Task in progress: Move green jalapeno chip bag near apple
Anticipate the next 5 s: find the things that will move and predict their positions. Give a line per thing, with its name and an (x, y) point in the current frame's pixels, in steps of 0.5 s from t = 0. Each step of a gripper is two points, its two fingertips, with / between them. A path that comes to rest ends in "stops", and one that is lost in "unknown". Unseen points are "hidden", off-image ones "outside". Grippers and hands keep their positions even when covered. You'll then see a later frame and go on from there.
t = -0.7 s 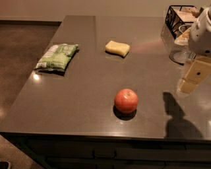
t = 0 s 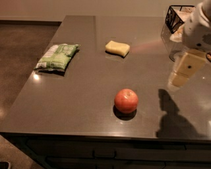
green jalapeno chip bag: (57, 58) (57, 58) (57, 58) (57, 58) (57, 58) (57, 58) (57, 58) (60, 58) (71, 59) (84, 60) (99, 62)
robot gripper: (172, 88)/(172, 38) (139, 83)/(143, 37) (106, 77)/(114, 36) (78, 74)/(92, 38) (62, 78)/(83, 47) (49, 80)/(75, 52) (51, 74)/(70, 53) (59, 69)/(71, 56) (72, 67)/(79, 58) (86, 67)/(90, 60) (101, 69)/(105, 63)

